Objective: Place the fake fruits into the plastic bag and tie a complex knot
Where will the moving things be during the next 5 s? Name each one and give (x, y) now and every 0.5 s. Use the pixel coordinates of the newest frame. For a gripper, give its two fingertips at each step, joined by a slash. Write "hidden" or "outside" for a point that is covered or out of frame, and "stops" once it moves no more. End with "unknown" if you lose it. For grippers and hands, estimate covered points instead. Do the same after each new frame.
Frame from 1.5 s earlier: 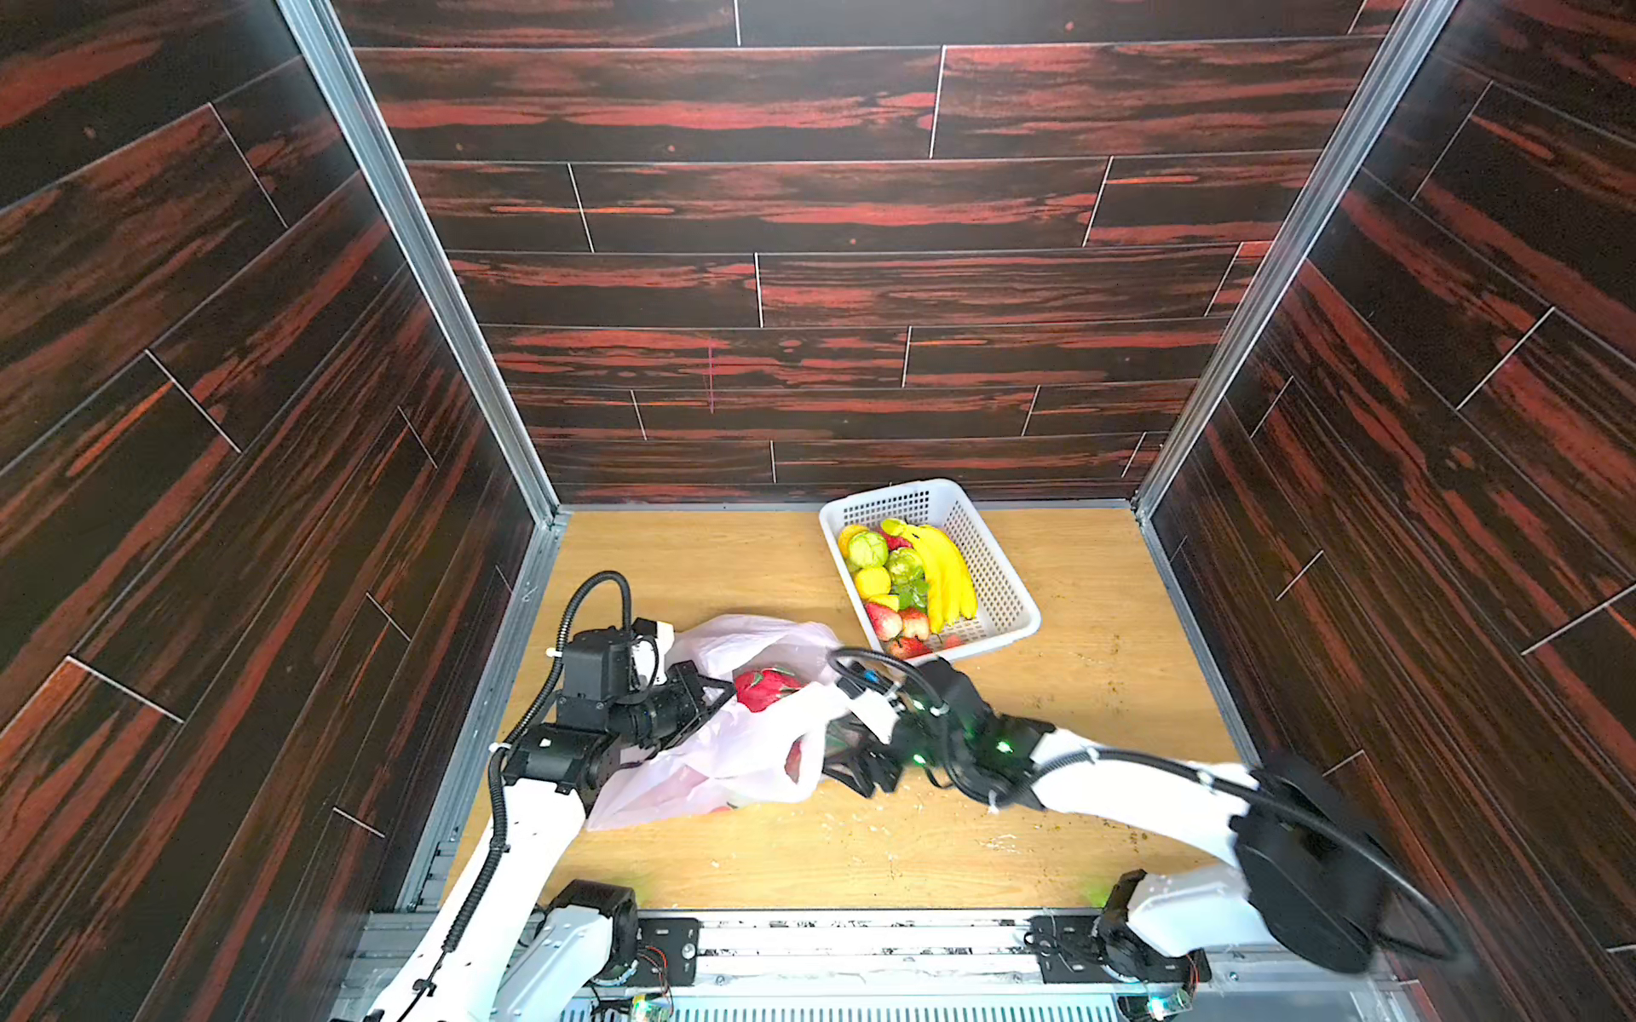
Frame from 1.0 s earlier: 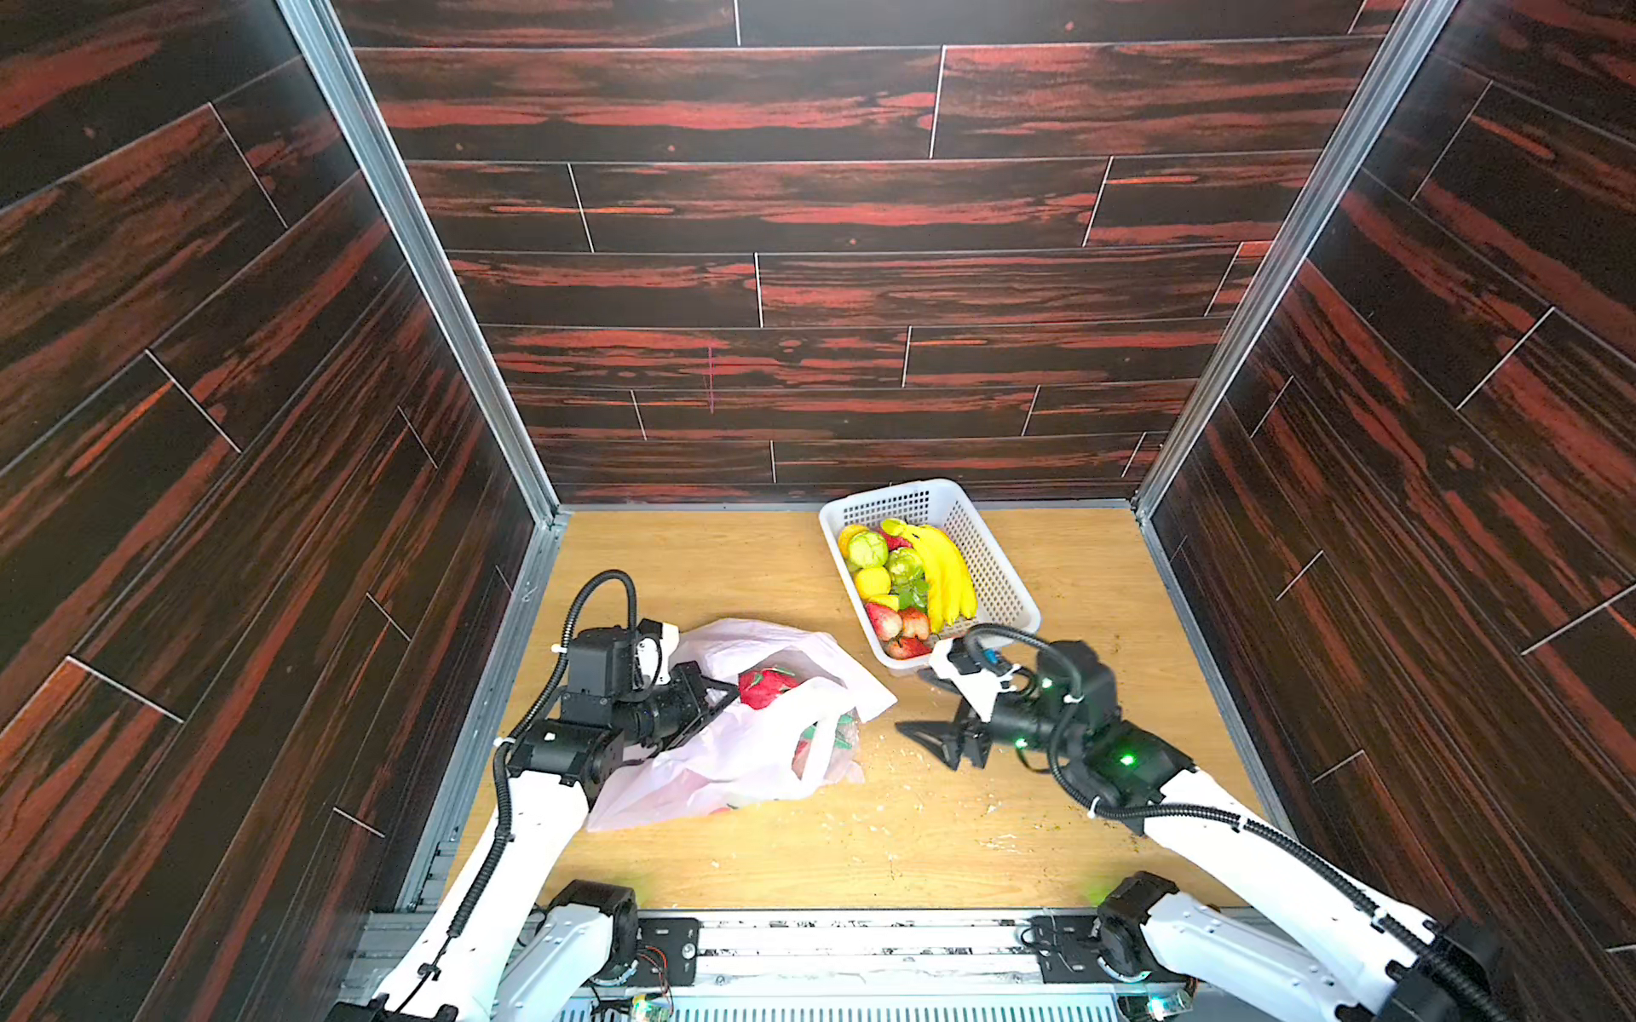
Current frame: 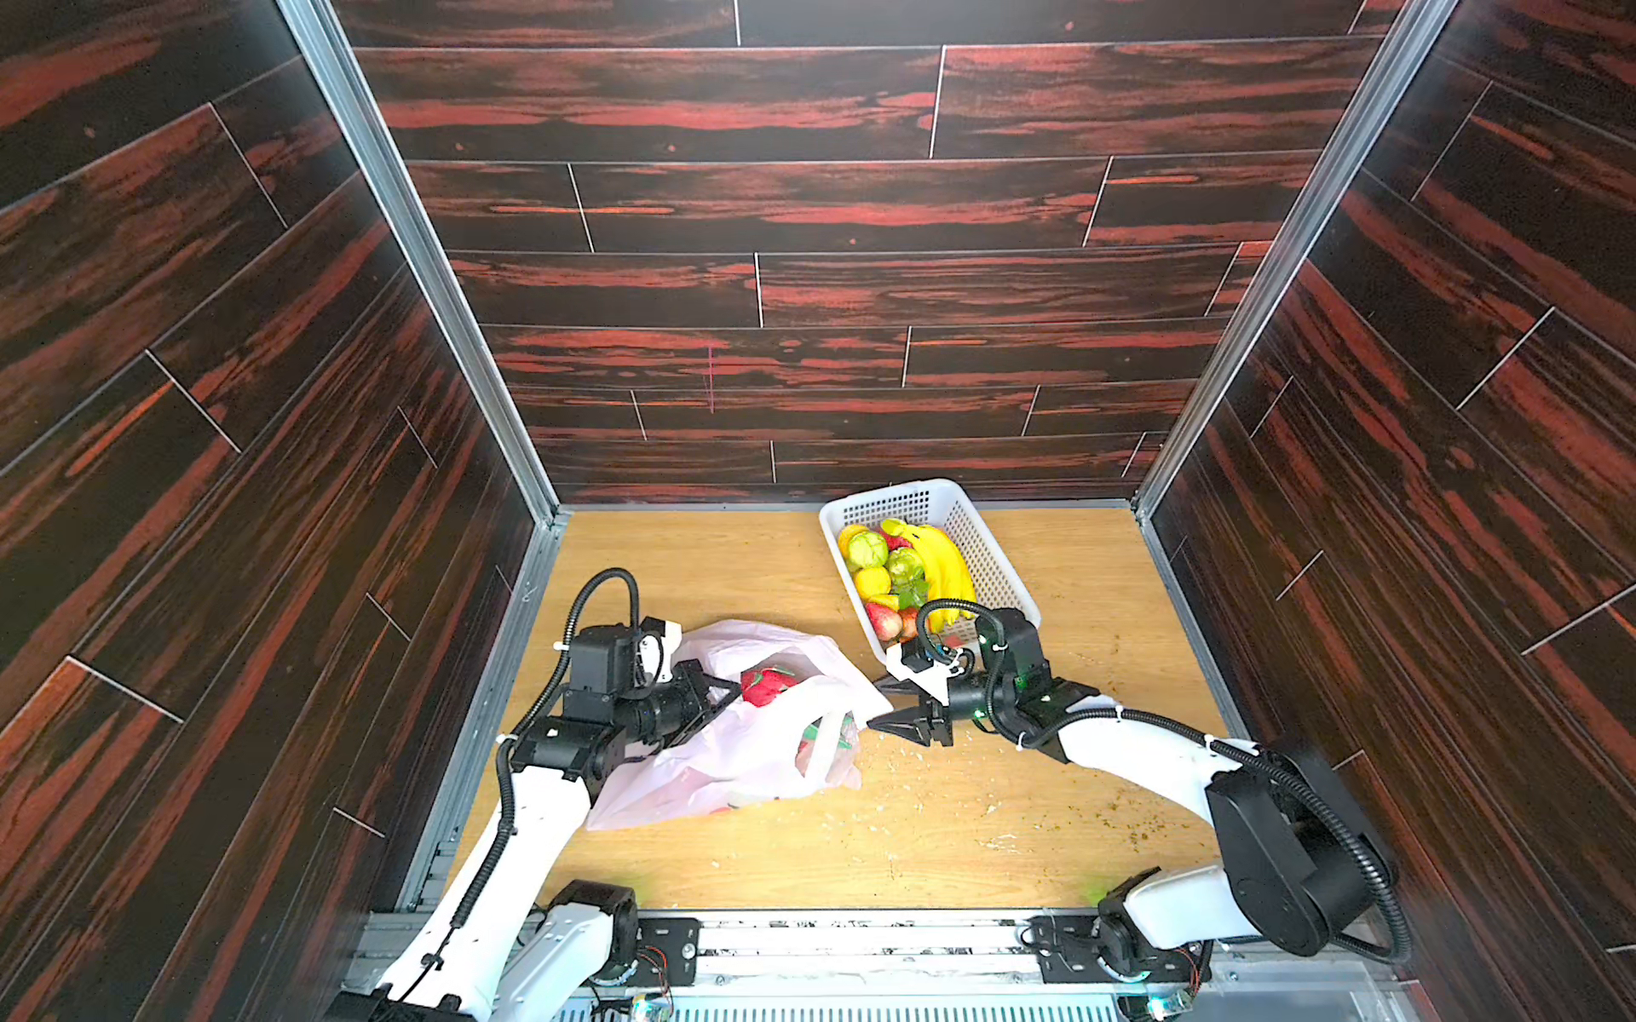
pink printed plastic bag: (739, 723) (742, 724) (745, 725) (746, 723) (744, 716) (744, 713) (744, 713) (748, 710) (775, 698) (834, 684) (880, 709)
robot's left gripper: (739, 691)/(739, 690) (735, 693)/(740, 689) (708, 662)/(735, 648) (778, 698)/(817, 715) (868, 742)/(907, 794) (864, 736)/(894, 793) (859, 720)/(881, 767) (877, 734)/(883, 748) (797, 654)/(798, 656) (717, 587)/(719, 588) (769, 561)/(770, 561)
robot's right gripper: (868, 724)/(870, 689) (871, 699)/(871, 697) (874, 686)/(875, 684) (882, 655)/(882, 654) (886, 652)/(886, 650) (886, 653)/(886, 651) (886, 654)/(887, 653) (886, 654)/(887, 652) (900, 623)/(900, 622) (985, 574)/(985, 573) (1013, 559)/(1013, 558)

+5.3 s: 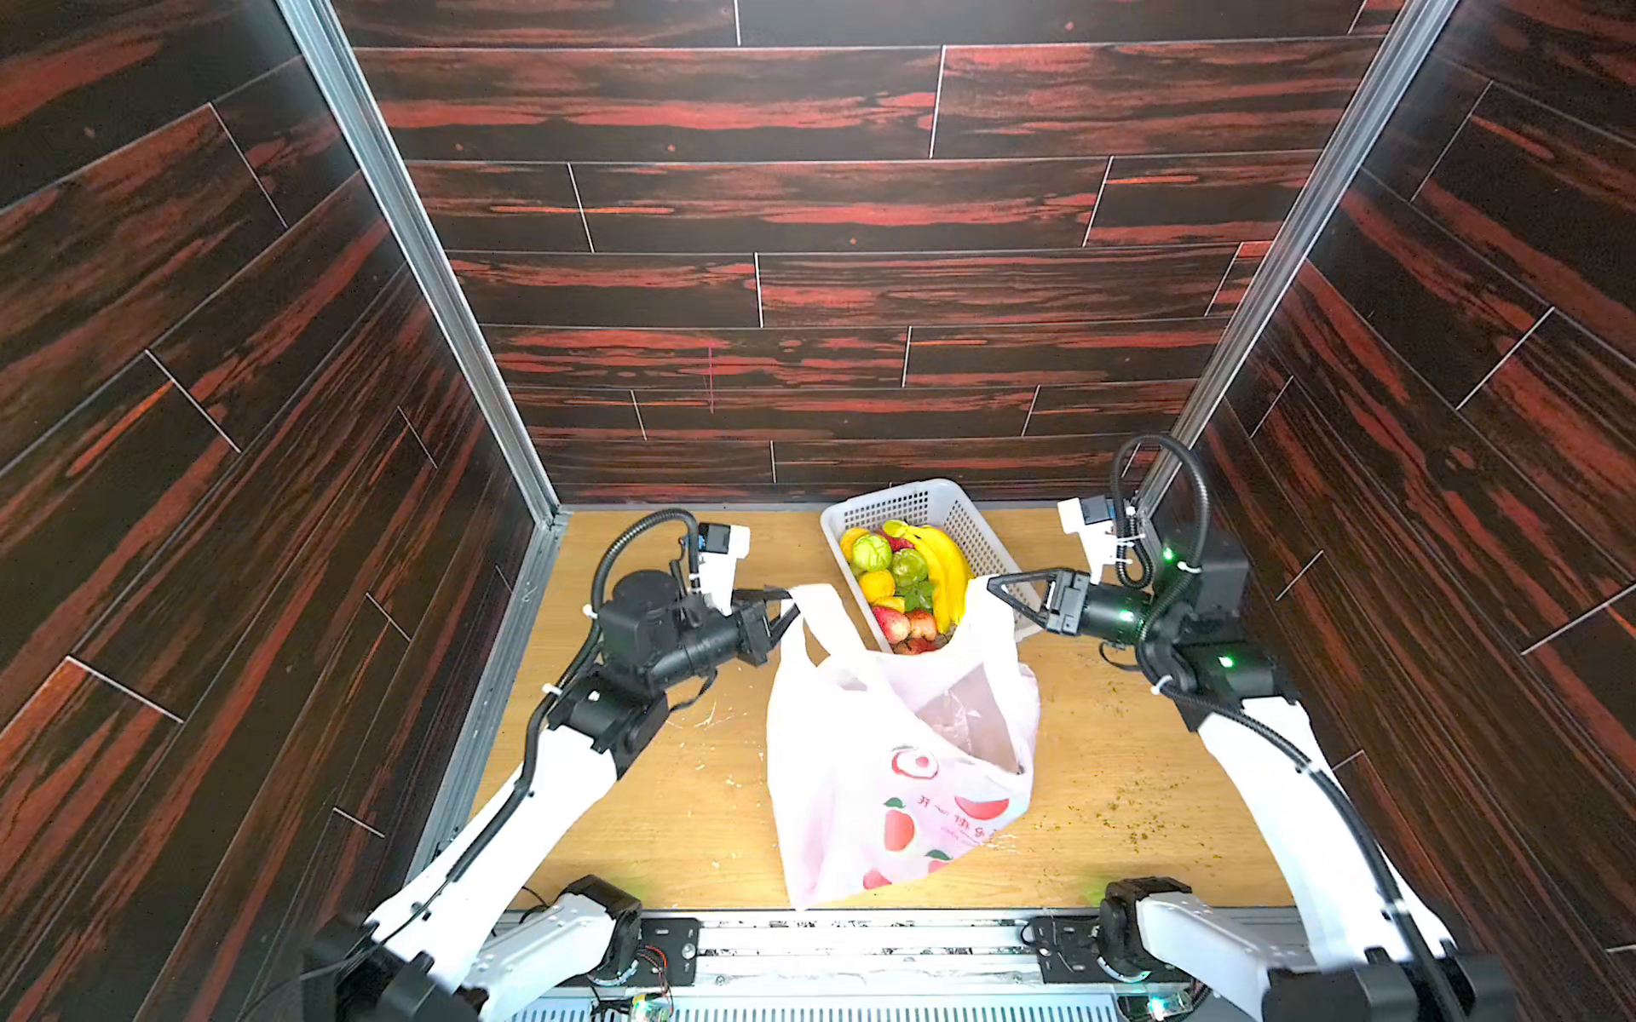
pink printed plastic bag: (897, 741) (888, 688) (882, 660) (882, 662) (882, 662) (887, 657) (918, 629) (903, 635) (887, 641) stops
robot's left gripper: (805, 595)/(806, 595) (803, 509)/(803, 509) (789, 532)/(800, 532) (753, 566)/(775, 570) (821, 576)/(847, 577) (842, 519)/(842, 519) (773, 498)/(774, 498) (793, 514)/(793, 514) (803, 494)/(803, 493) (810, 496)/(810, 496) (816, 516)/(816, 516)
robot's right gripper: (990, 583)/(990, 583) (995, 533)/(996, 533) (998, 525)/(999, 525) (997, 518)/(998, 519) (996, 519)/(997, 520) (998, 520)/(999, 520) (1069, 522)/(1069, 522) (1053, 543)/(1056, 548) (1087, 531)/(1113, 517) (900, 589)/(919, 528) (843, 587)/(855, 501)

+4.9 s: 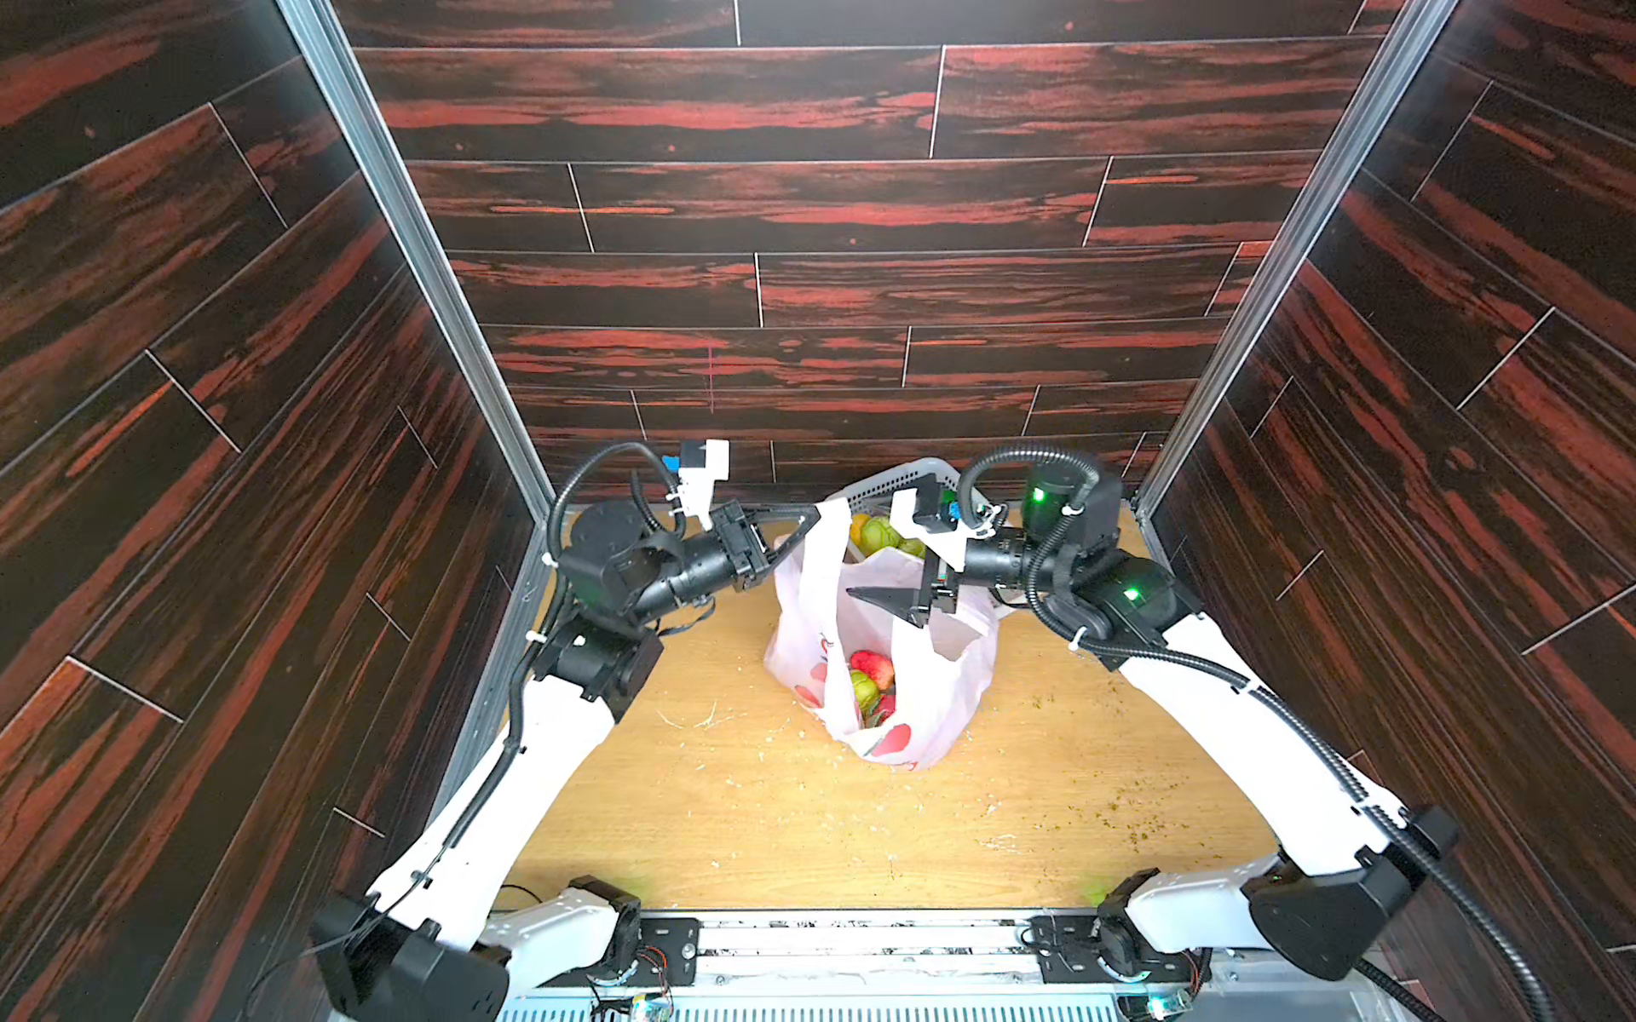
pink printed plastic bag: (879, 646) (875, 651) (871, 655) (871, 655) (859, 659) (847, 663) (844, 664) (847, 663) (853, 660) (864, 651) (860, 647)
robot's left gripper: (816, 513)/(816, 512) (819, 521)/(819, 520) (788, 532)/(797, 526) (733, 564)/(772, 583) (778, 546)/(808, 594) (824, 544)/(850, 596) (799, 540)/(833, 602) (835, 546)/(853, 588) (849, 597)/(854, 613) (846, 631)/(847, 633) (829, 625)/(830, 626)
robot's right gripper: (848, 589)/(863, 505) (816, 571)/(822, 512) (822, 541)/(822, 538) (837, 542)/(837, 539) (844, 548)/(844, 546) (844, 554)/(844, 552) (845, 559)/(845, 557) (844, 560)/(844, 558) (844, 553)/(845, 551) (860, 536)/(860, 534) (913, 574)/(946, 526)

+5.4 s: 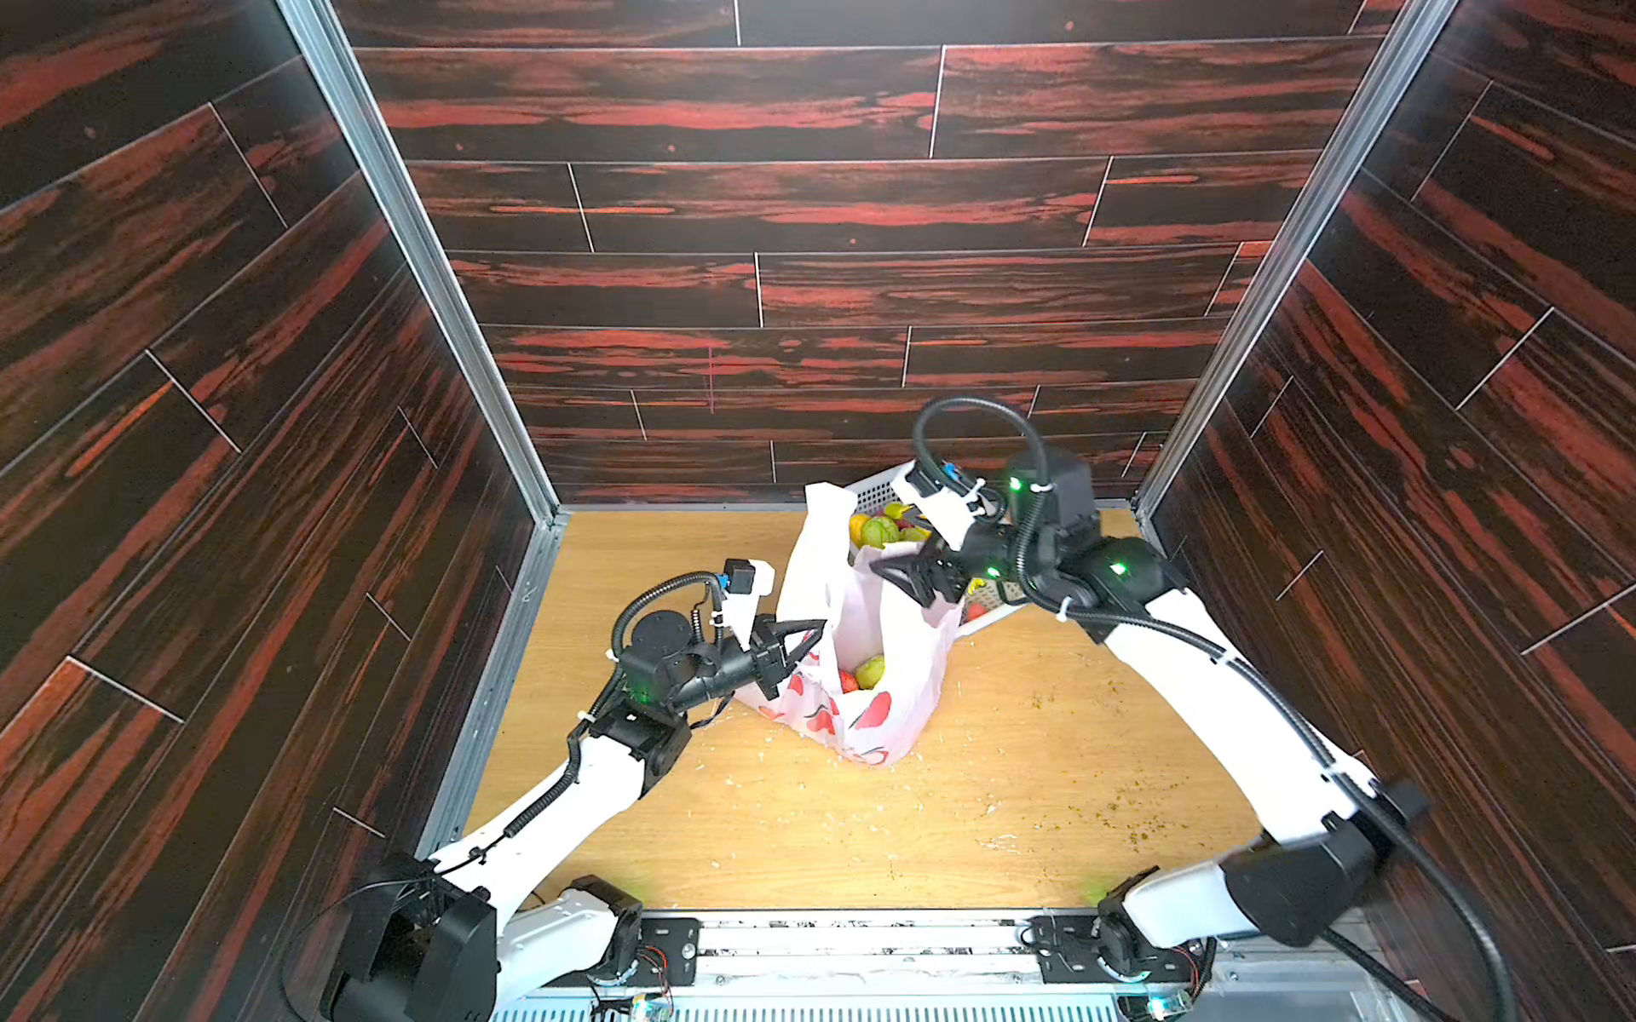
pink printed plastic bag: (851, 644) (857, 647) (869, 659) (873, 672) (873, 680) (870, 682) (873, 679) (882, 677) stops
robot's left gripper: (826, 623)/(827, 623) (808, 626)/(809, 626) (784, 644)/(785, 645) (789, 640)/(790, 640) (791, 638)/(791, 638) (791, 638)/(792, 638) (765, 622)/(783, 624) (728, 606)/(764, 615) (786, 597)/(811, 634) (926, 597)/(949, 639) (955, 578)/(976, 624)
robot's right gripper: (873, 565)/(905, 518) (912, 520)/(914, 519) (957, 516)/(958, 515) (992, 572)/(1024, 525) (984, 688)/(1015, 628) (886, 697)/(920, 642) (926, 637)/(927, 635) (932, 623)/(932, 621) (930, 636)/(931, 634) (930, 647)/(930, 645) (931, 652)/(930, 650)

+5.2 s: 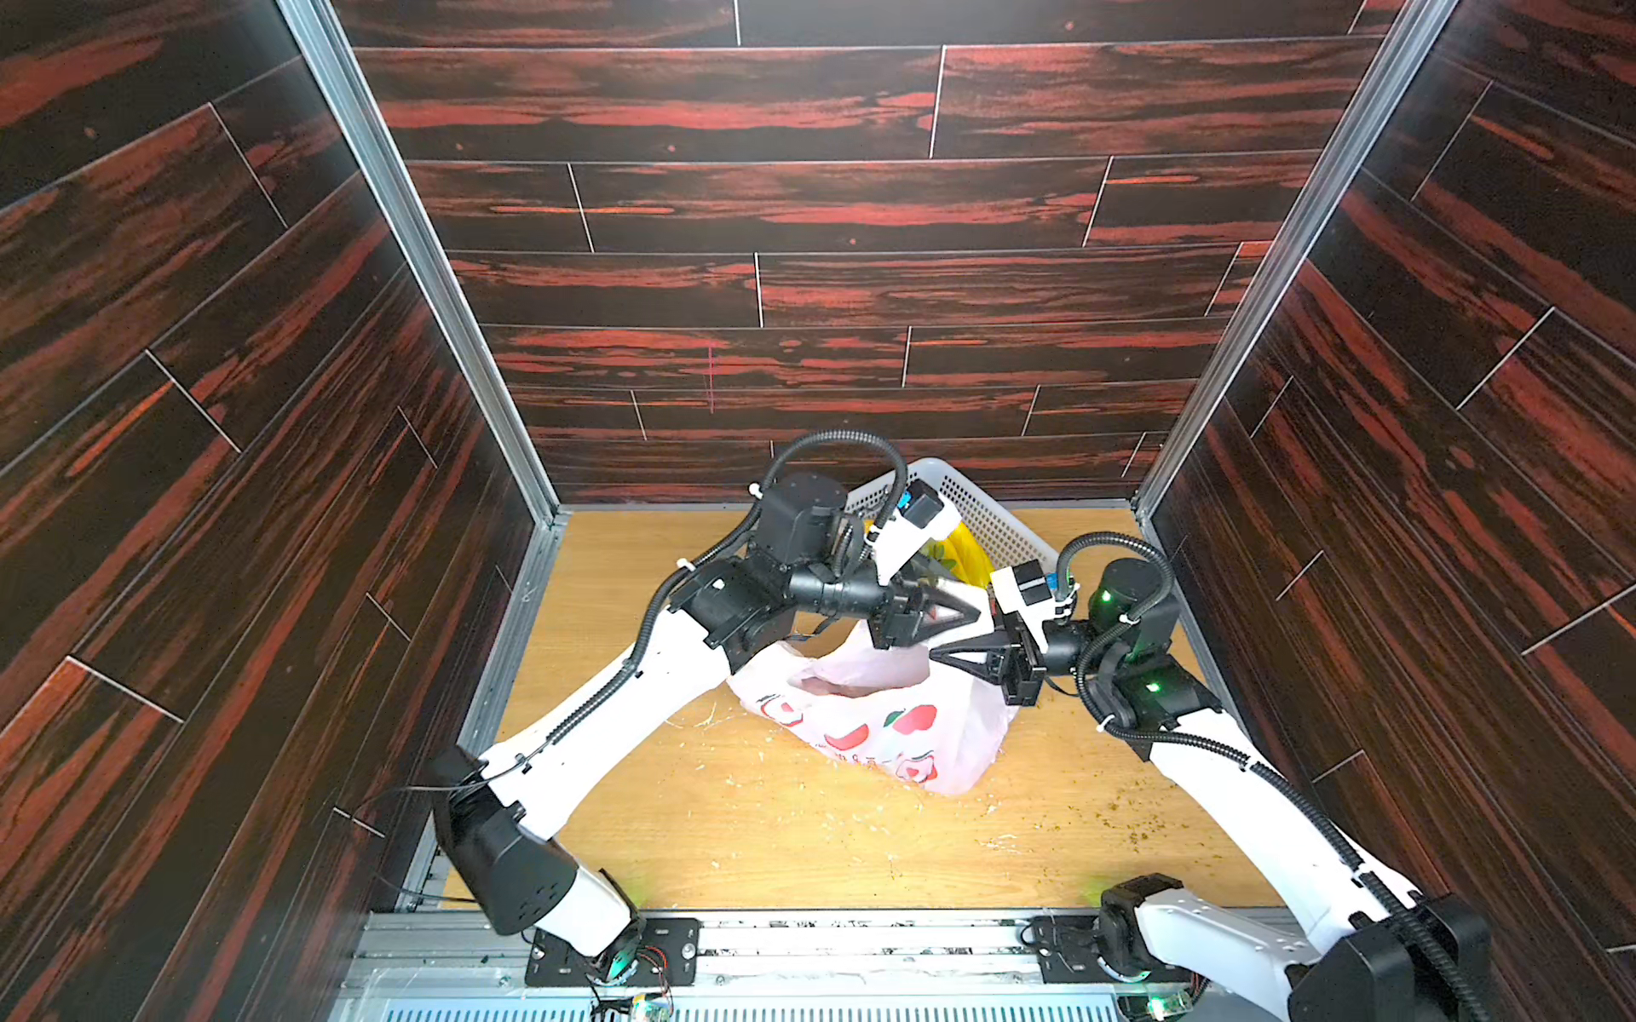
pink printed plastic bag: (879, 690) (877, 687) (874, 683) (880, 679) (887, 675) (888, 675) (893, 675) (894, 674) (889, 668) (872, 652) (861, 654)
robot's left gripper: (967, 592)/(978, 617) (962, 582)/(962, 583) (953, 567)/(954, 568) (906, 515)/(923, 531) (754, 532)/(801, 566) (767, 586)/(807, 602) (767, 604)/(804, 618) (779, 617)/(808, 638) (810, 585)/(811, 585) (744, 512)/(745, 512) (764, 521)/(765, 521)
robot's right gripper: (930, 653)/(930, 651) (933, 654)/(939, 610) (908, 645)/(914, 627) (923, 642)/(924, 640) (945, 635)/(945, 633) (943, 635)/(944, 633) (945, 631)/(945, 629) (945, 632)/(945, 630) (944, 630)/(944, 628) (962, 616)/(962, 614) (954, 624)/(954, 608)

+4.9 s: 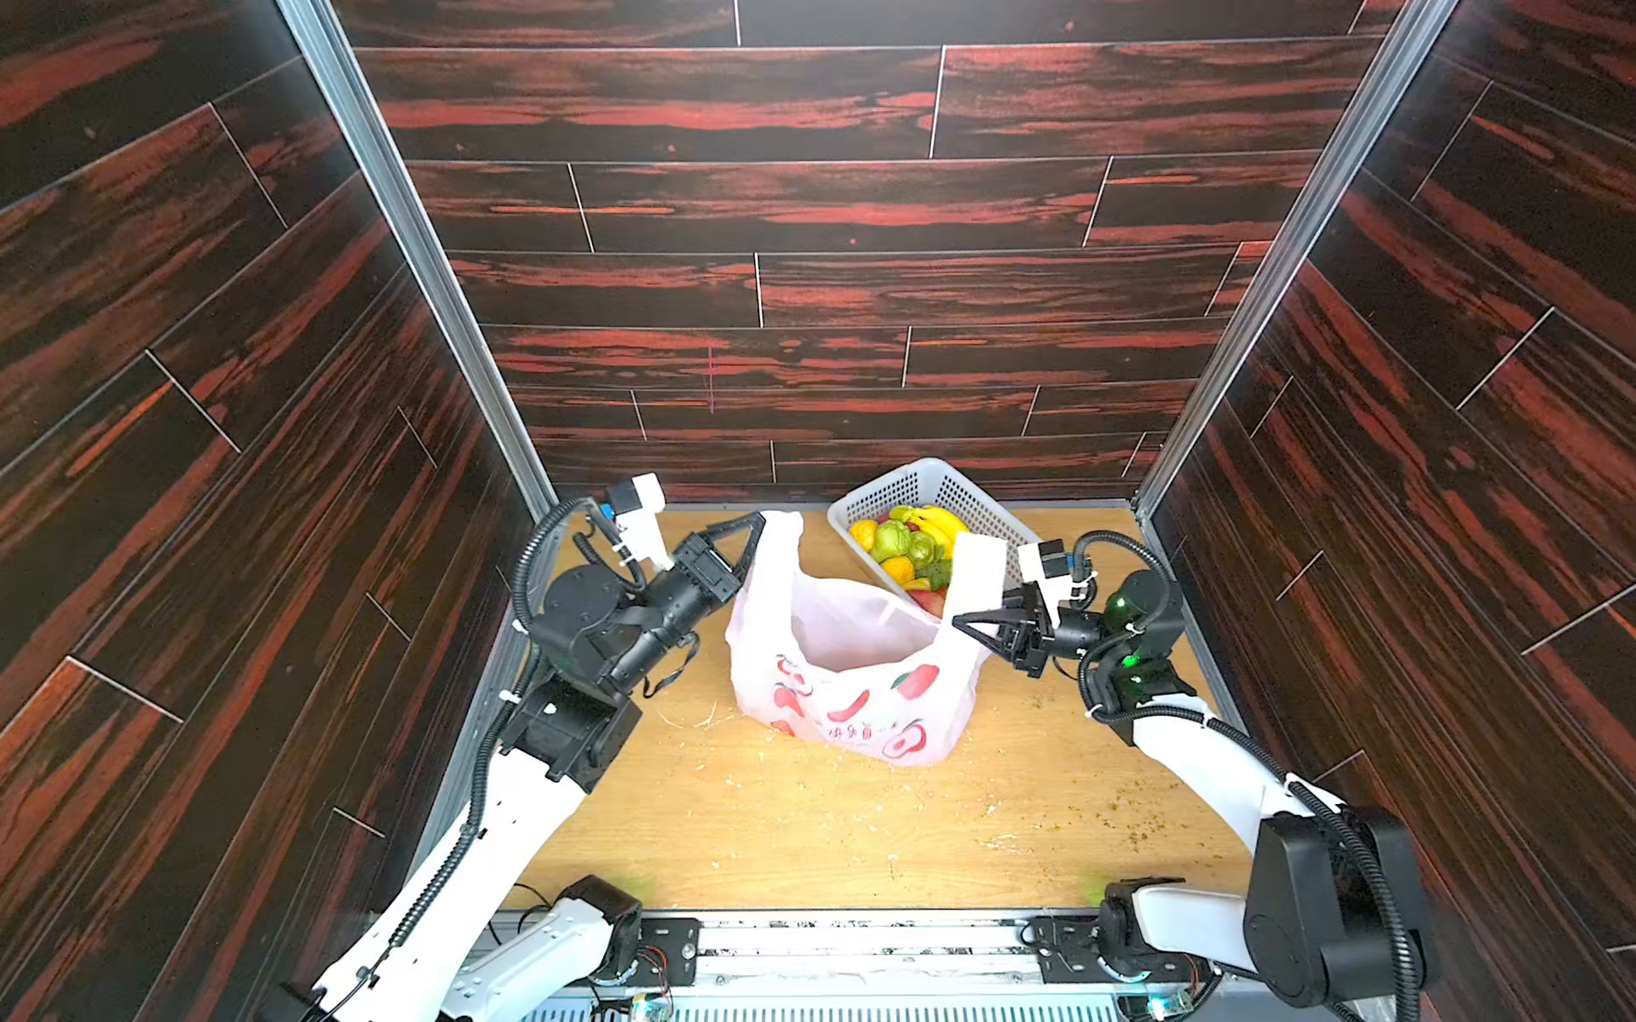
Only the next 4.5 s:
robot's left gripper: (761, 519)/(761, 518) (766, 519)/(766, 519) (767, 519)/(767, 519) (769, 518)/(769, 517) (772, 521)/(773, 520) (775, 521)/(775, 521) (764, 532)/(776, 525) (723, 557)/(779, 590) (763, 568)/(806, 621) (814, 556)/(834, 598)
robot's right gripper: (954, 620)/(954, 610) (972, 630)/(988, 582) (952, 635)/(982, 572) (792, 609)/(817, 542) (779, 573)/(793, 532) (784, 555)/(797, 515) (787, 546)/(788, 544) (805, 553)/(805, 550) (808, 565)/(808, 562) (808, 570)/(808, 568)

